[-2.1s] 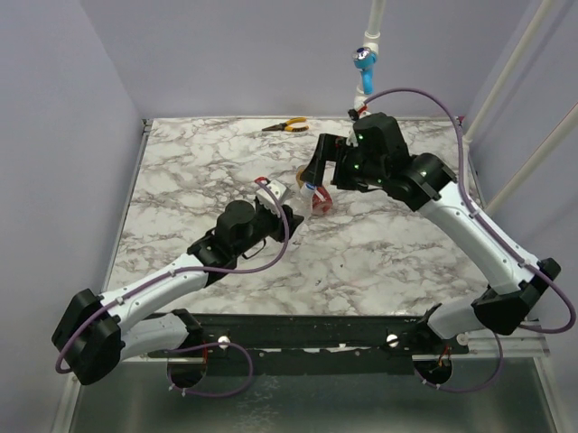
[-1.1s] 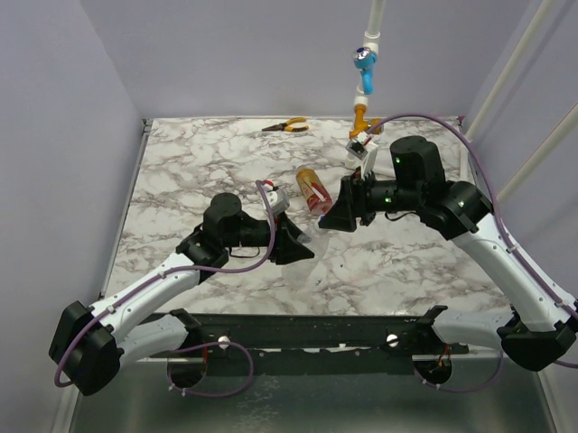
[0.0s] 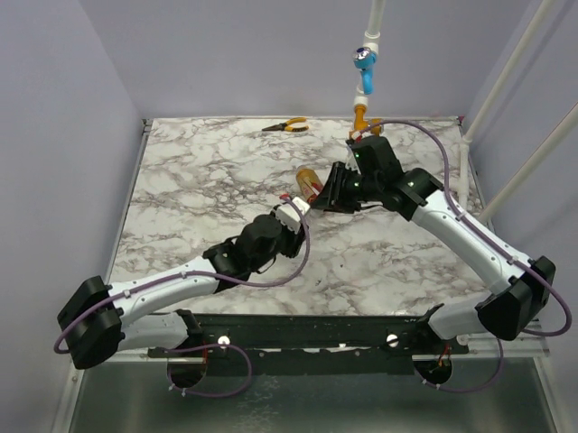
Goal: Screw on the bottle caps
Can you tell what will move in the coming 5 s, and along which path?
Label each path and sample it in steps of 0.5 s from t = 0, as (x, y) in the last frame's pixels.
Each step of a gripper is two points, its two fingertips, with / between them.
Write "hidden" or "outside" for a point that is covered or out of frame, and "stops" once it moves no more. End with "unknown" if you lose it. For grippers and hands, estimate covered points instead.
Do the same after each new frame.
clear plastic bottle with blue cap: (297, 227) (302, 217) (300, 221) (305, 231) (308, 241) (306, 247) (305, 253) (305, 253) (303, 243) (298, 226) (295, 226)
robot's left gripper: (296, 224)/(307, 232) (295, 203)/(307, 211) (294, 203)/(305, 211) (303, 214)/(310, 223) (311, 227)/(313, 238) (312, 232)/(313, 242) (311, 238)/(312, 248) (312, 239)/(312, 248) (312, 232)/(314, 241) (292, 217)/(304, 225) (288, 200)/(299, 207)
robot's right gripper: (313, 206)/(320, 208) (300, 191)/(327, 201) (314, 175)/(344, 183) (322, 202)/(347, 197) (320, 218)/(342, 210) (313, 228)/(332, 217) (316, 214)/(330, 206) (316, 216)/(326, 210) (317, 211)/(324, 209) (310, 199)/(317, 202) (309, 185)/(338, 194)

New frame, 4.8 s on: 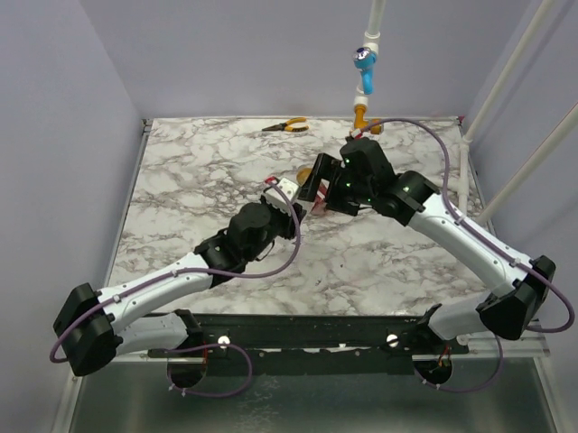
clear plastic bottle with blue cap: (294, 221) (297, 235) (301, 249) (303, 250) (289, 222) (283, 211) (295, 242) (297, 250) (297, 251) (298, 243) (290, 222)
robot's left gripper: (291, 202)/(304, 209) (301, 223)/(306, 233) (309, 242)/(308, 251) (309, 242)/(309, 251) (289, 218)/(299, 225) (272, 196)/(283, 202) (303, 231)/(305, 241) (304, 238)/(304, 247) (304, 237)/(304, 246) (304, 228)/(307, 237) (290, 218)/(301, 226)
robot's right gripper: (299, 193)/(328, 204) (322, 198)/(346, 193) (314, 219)/(324, 210) (314, 217)/(319, 213) (306, 201)/(312, 203) (307, 190)/(332, 195) (307, 210)/(322, 200) (309, 213)/(317, 206) (309, 215)/(316, 209) (308, 206)/(314, 203) (303, 196)/(318, 198)

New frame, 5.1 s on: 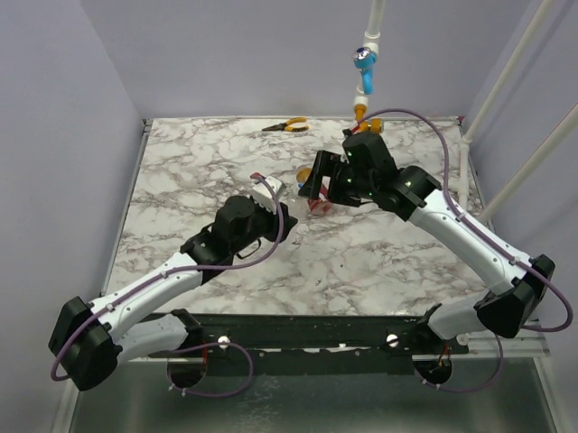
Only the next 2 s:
clear plastic bottle with blue cap: (288, 217) (271, 219) (269, 215) (267, 210) (266, 207)
robot's left gripper: (283, 211)/(295, 218) (269, 202)/(279, 198) (258, 209)/(283, 199) (245, 174)/(274, 168) (227, 163)/(258, 158)
robot's right gripper: (302, 190)/(330, 196) (335, 197)/(364, 206) (338, 203)/(366, 212) (340, 193)/(370, 200) (345, 171)/(376, 177)

